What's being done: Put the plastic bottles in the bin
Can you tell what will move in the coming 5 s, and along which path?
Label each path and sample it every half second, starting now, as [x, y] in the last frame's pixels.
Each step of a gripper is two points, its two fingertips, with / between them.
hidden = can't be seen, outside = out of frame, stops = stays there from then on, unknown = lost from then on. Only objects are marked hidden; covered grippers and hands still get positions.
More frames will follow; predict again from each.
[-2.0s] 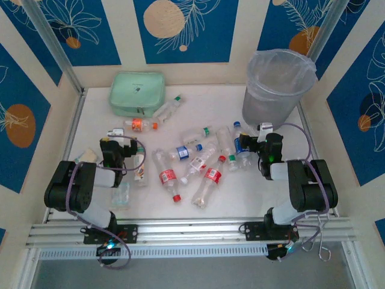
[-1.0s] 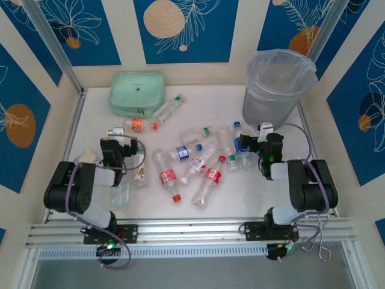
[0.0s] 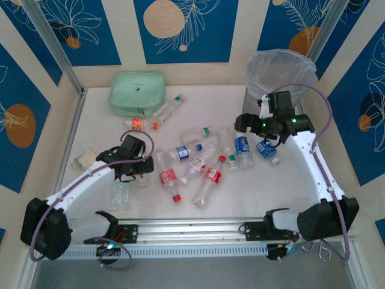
tea bottle with green neck and picture label: [140, 164] hidden [161, 132] [182, 123] [187, 121] [230, 92] [283, 56] [285, 60] [278, 71] [276, 77] hidden
robot's left gripper: [126, 168]/[148, 165] [134, 171]/[145, 169] [161, 146]/[169, 145] [178, 140]/[185, 139] [182, 139]/[190, 138] [175, 138]/[191, 138] [167, 147]/[184, 146] [161, 153]/[178, 151] [154, 161]/[173, 160] [150, 174]/[170, 172] [154, 165]/[175, 164]
robot's right gripper: [240, 126]/[260, 130] [229, 128]/[243, 132] [198, 126]/[212, 130] [184, 123]/[198, 129] [184, 125]/[193, 129] [213, 104]/[222, 107] [285, 53]/[297, 57] [281, 58]/[293, 60] [272, 85]/[282, 86] [266, 96]/[279, 97] [266, 84]/[287, 88]

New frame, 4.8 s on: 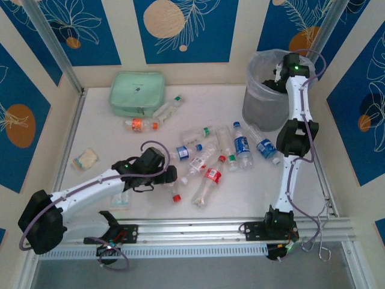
clear bottle with green neck and white label: [167, 110] [167, 110] [167, 110] [167, 110] [166, 110] [163, 114] [181, 113] [192, 129] [191, 126] [191, 121] [220, 90]
robot's left gripper: [151, 177]/[172, 174] [161, 139]/[182, 144] [165, 111]/[182, 120] [158, 106]/[173, 114] [160, 111]/[171, 117] [160, 117]/[169, 121] [171, 122]/[180, 124] [183, 148]/[191, 149] [186, 141]/[194, 142] [183, 141]/[195, 142] [175, 143]/[189, 145]
robot's right gripper: [264, 95]/[280, 98] [274, 69]/[296, 73] [258, 79]/[277, 87] [252, 97]/[269, 104] [253, 107]/[271, 112] [254, 108]/[272, 113] [241, 110]/[257, 114] [191, 125]/[207, 130] [188, 127]/[199, 131] [188, 126]/[197, 130] [211, 95]/[220, 96]

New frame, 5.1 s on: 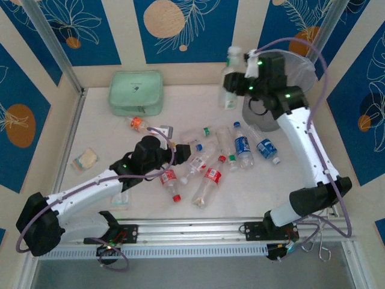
clear bottle with green neck and white label: [230, 79] [283, 52] [270, 70] [268, 79] hidden hidden hidden hidden hidden hidden hidden
clear bottle with green neck band: [196, 134] [196, 134] [196, 134] [196, 134] [196, 134] [196, 134] [196, 134] [194, 132] [192, 129] [190, 125] [194, 126]
robot's left gripper: [175, 144]/[189, 146] [174, 151]/[188, 152] [174, 154]/[188, 154] [178, 153]/[191, 152] [175, 153]/[189, 153] [167, 147]/[187, 151] [174, 130]/[191, 139] [182, 123]/[195, 136] [181, 130]/[190, 140] [182, 129]/[188, 137] [180, 123]/[188, 126]
robot's right gripper: [227, 81]/[237, 81] [279, 51]/[291, 53] [268, 82]/[277, 82] [262, 99]/[270, 100] [260, 102]/[276, 105] [273, 75]/[295, 82] [254, 83]/[278, 87] [238, 125]/[256, 131] [233, 132]/[250, 139] [233, 132]/[249, 140] [218, 128]/[227, 134]

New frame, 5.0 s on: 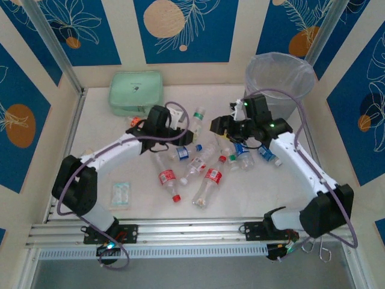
clear bottle with green neck band: [194, 126] [200, 132] [204, 128] [208, 123] [271, 70] [274, 63] [265, 70] [279, 79] [277, 89] [276, 95] [276, 95]
robot's left gripper: [185, 135]/[193, 137] [190, 139]/[198, 141] [193, 139]/[201, 141] [191, 137]/[204, 141] [187, 141]/[201, 144] [184, 143]/[199, 146] [181, 147]/[195, 150] [180, 148]/[195, 151] [179, 151]/[194, 154] stops
robot's right gripper: [211, 129]/[220, 133] [201, 122]/[212, 127] [202, 118]/[208, 121] [209, 112]/[214, 115] [275, 56]/[284, 57] [284, 47]/[292, 46] [271, 71]/[278, 68] [280, 85]/[287, 83] [277, 95]/[283, 94] [279, 86]/[295, 84] [270, 74]/[293, 73]

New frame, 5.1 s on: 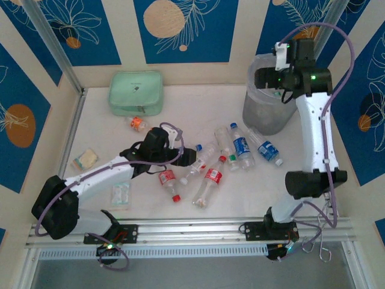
clear square bottle with green neck band: [227, 148] [227, 148] [227, 148] [227, 148] [227, 148] [252, 102] [270, 68] [272, 70] [274, 77] [275, 82] [275, 87]
Pepsi bottle with blue cap: [241, 147] [241, 147] [242, 147] [242, 146] [244, 143] [243, 143] [242, 143] [243, 142] [243, 142] [238, 144] [231, 147]
robot's left gripper: [178, 152]/[195, 155] [164, 154]/[183, 154] [153, 167]/[172, 165] [151, 177]/[169, 174] [151, 177]/[170, 174] [152, 177]/[171, 173] [154, 174]/[172, 171] stops
robot's right gripper: [262, 79]/[285, 76] [227, 130]/[245, 126] [223, 146]/[239, 144] [220, 145]/[235, 143] [219, 143]/[231, 142] [222, 113]/[232, 112] [282, 51]/[294, 53] [271, 63]/[280, 62] [274, 79]/[282, 79] [273, 95]/[280, 96] [268, 96]/[282, 99]

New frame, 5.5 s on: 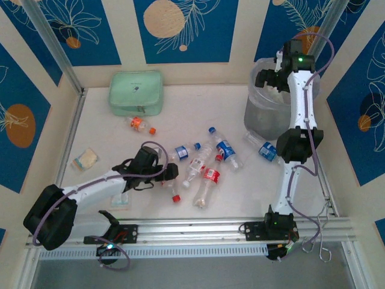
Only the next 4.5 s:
orange-capped bottle: [140, 125] [140, 125] [140, 125] [140, 125] [140, 125] [141, 125] [144, 125] [151, 124] [163, 125] [196, 135]
Pepsi bottle with blue cap: [226, 149] [227, 149] [229, 148] [232, 147] [233, 146] stops
robot's left gripper: [157, 173]/[175, 171] [157, 172]/[175, 170] [159, 164]/[177, 163] [148, 140]/[169, 143] [138, 135]/[156, 126] [139, 137]/[152, 123] [140, 134]/[147, 126] [135, 134]/[142, 127] [172, 139]/[178, 137] [196, 147]/[201, 148]
robot's right gripper: [261, 86]/[283, 89] [272, 86]/[284, 88] [268, 74]/[293, 78] [255, 95]/[278, 98] [243, 120]/[261, 125] [239, 128]/[256, 132] [234, 133]/[251, 136] [236, 136]/[253, 140] [219, 132]/[229, 136] [206, 132]/[217, 137]

